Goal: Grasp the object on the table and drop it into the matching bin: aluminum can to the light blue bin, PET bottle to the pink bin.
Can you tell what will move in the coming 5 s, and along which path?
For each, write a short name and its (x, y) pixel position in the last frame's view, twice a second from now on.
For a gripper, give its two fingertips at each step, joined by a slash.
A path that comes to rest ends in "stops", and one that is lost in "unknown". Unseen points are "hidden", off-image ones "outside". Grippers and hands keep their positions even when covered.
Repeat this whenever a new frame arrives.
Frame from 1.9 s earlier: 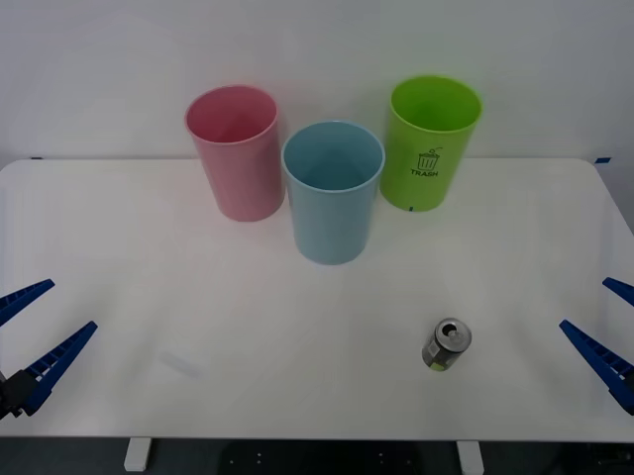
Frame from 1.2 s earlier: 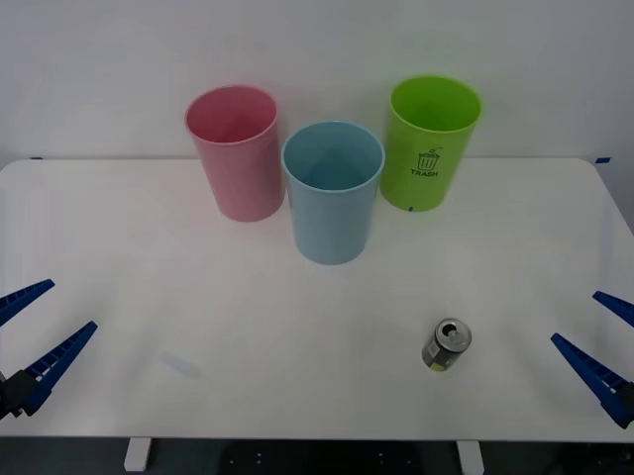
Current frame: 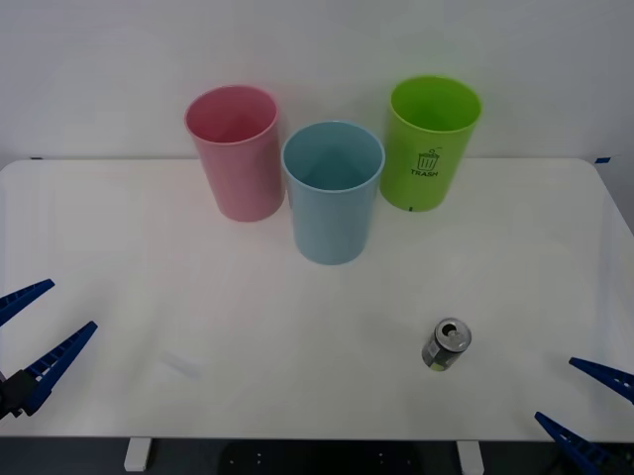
black aluminum can: (446, 344) (446, 344) (446, 344) (446, 344) (446, 344) (446, 344) (447, 344) (452, 340) (452, 331) (454, 315) (460, 281)
right gripper: (536, 415)/(571, 360) (507, 404)/(545, 355) (478, 393)/(518, 349) (450, 379)/(492, 339) (432, 362)/(477, 326) (418, 348)/(463, 313) (414, 342)/(457, 310) (424, 335)/(453, 317) (429, 326)/(456, 310) (434, 309)/(459, 296) (439, 274)/(465, 262)

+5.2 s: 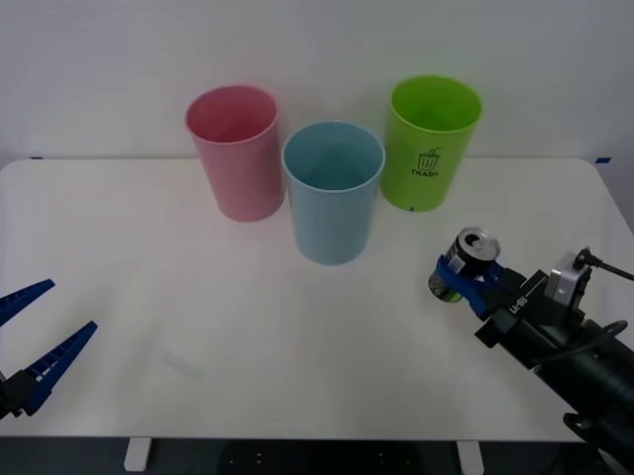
black aluminum can: (464, 265) (468, 218) (464, 170) (431, 147) (399, 124) (367, 102) (351, 96) (336, 91) hidden hidden hidden
right gripper: (442, 257)/(469, 246) (444, 210)/(473, 201) (440, 162)/(469, 154) (408, 140)/(435, 131) (376, 118)/(402, 108) (345, 98)/(370, 86) (327, 93)/(356, 80) (309, 89)/(343, 75) (300, 97)/(347, 70) (326, 113)/(372, 82) (362, 146)/(408, 113)

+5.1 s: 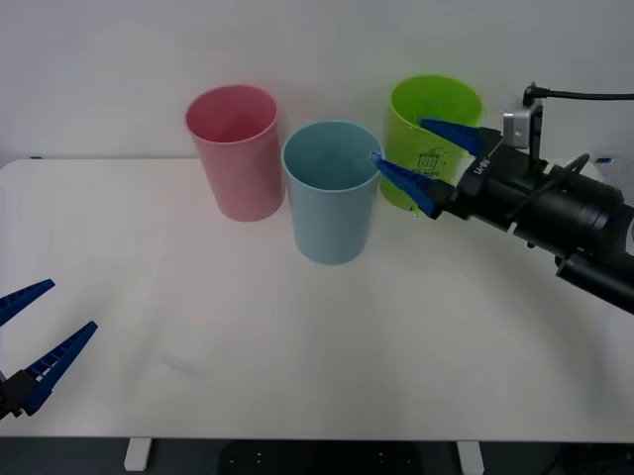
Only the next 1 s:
right gripper: (371, 155)/(418, 121) (414, 212)/(458, 164) (451, 255)/(492, 201)

